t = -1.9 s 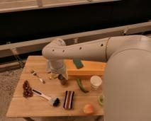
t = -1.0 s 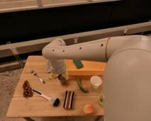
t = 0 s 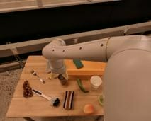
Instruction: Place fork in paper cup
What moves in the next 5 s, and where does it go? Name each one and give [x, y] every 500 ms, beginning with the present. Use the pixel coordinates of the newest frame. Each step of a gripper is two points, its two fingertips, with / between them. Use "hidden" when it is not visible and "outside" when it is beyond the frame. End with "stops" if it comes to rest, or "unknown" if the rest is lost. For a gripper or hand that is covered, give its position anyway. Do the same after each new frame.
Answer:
robot's right gripper: [53, 80]/[68, 78] [51, 78]/[66, 76] [39, 72]/[53, 68] [34, 71]/[47, 65] [34, 71]/[47, 65] [32, 73]/[44, 66] [31, 75]/[42, 68] [31, 79]/[42, 72] [33, 80]/[43, 73] [33, 81]/[43, 74] [36, 79]/[40, 76]

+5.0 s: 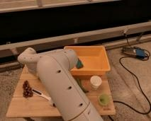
robot's right gripper: [36, 79]/[40, 76] [38, 76]/[38, 76] [35, 77]/[40, 74] [31, 80]/[42, 72] [30, 81]/[43, 72] [31, 81]/[42, 73] [33, 81]/[40, 75] [33, 81]/[41, 76] [34, 81]/[40, 76] [37, 79]/[38, 78] [37, 79]/[38, 78]

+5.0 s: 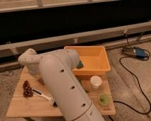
metal fork: [39, 77] [40, 76] [39, 73] [40, 73] [45, 77] [53, 83] [63, 86] [71, 88] [75, 88] [78, 88] [83, 88]
robot's right gripper: [37, 79]/[38, 78] [38, 77]/[38, 76] [37, 75]/[38, 74] [39, 73]/[39, 72] [43, 76]/[44, 76] [52, 81]/[53, 81] [62, 84]/[63, 84] [71, 83]/[72, 83] [79, 84]/[80, 84] stops

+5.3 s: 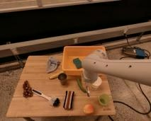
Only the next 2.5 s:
metal fork: [87, 89] [96, 92] [100, 91] stops
robot's right gripper: [86, 84]/[87, 84] [95, 87]/[96, 87] [98, 87]/[99, 87] [99, 87]/[100, 87] [98, 87]/[99, 86] [99, 88]/[100, 87]

